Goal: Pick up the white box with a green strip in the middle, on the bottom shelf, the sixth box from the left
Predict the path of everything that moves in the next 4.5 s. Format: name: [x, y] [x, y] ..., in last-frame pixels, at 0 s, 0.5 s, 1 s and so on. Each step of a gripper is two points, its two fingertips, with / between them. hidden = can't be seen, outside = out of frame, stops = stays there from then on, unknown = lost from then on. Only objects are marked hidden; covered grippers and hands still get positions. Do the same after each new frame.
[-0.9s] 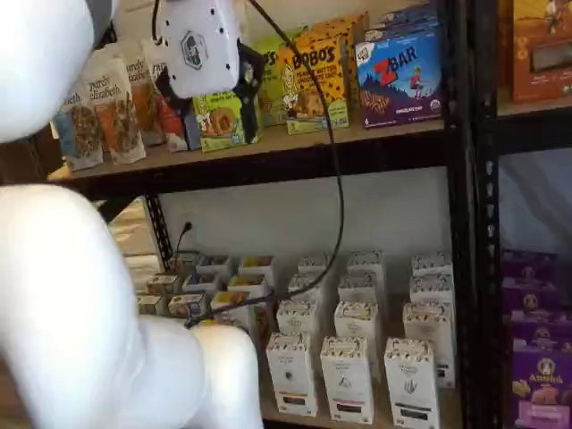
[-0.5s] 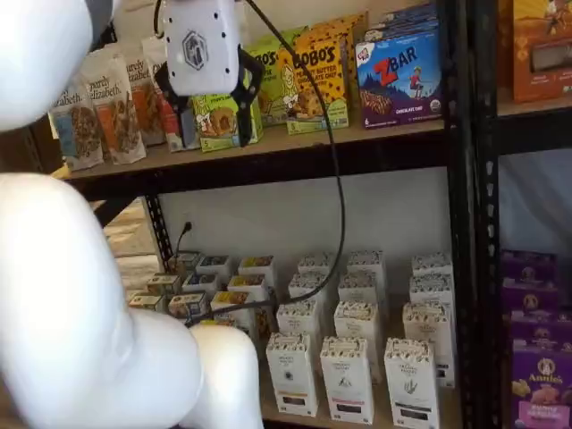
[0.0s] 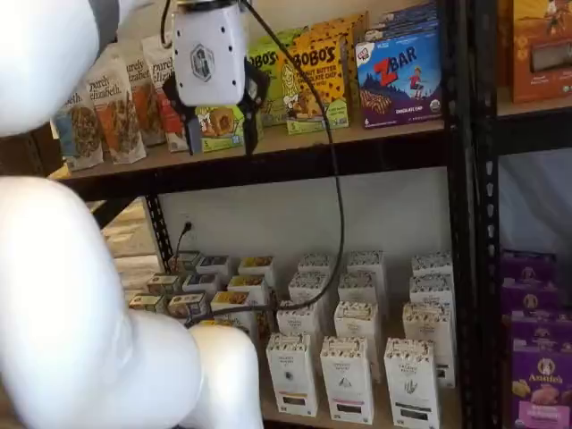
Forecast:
gripper: [196, 145]/[248, 145] [216, 178]/[264, 177] [232, 222]/[277, 221] [252, 277]/[295, 277] [279, 305]/[320, 304] [291, 326]/[331, 327] [307, 354]/[347, 356] [325, 364]/[364, 366] [339, 371]/[378, 371] [355, 364]/[393, 364]

